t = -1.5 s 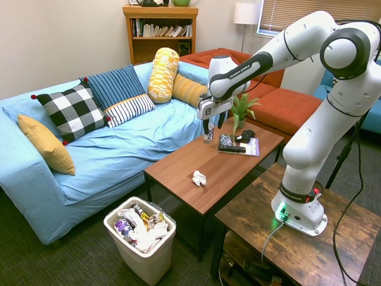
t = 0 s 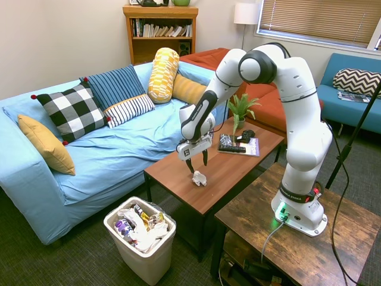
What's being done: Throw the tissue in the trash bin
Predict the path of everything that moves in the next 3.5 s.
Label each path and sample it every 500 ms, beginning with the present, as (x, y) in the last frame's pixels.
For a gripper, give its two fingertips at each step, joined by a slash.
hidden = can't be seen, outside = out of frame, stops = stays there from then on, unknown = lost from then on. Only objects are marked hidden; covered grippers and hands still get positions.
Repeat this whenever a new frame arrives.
crumpled white tissue: (199, 178) (199, 178) (199, 178) (198, 177) (192, 174) (169, 173) (150, 192) (147, 195)
robot gripper: (193, 173)/(205, 166) (192, 177)/(203, 170) (190, 181)/(201, 175) (192, 178)/(197, 174) (185, 174)/(188, 171) (162, 173)/(165, 171) (142, 192)/(145, 189) (139, 196)/(142, 191)

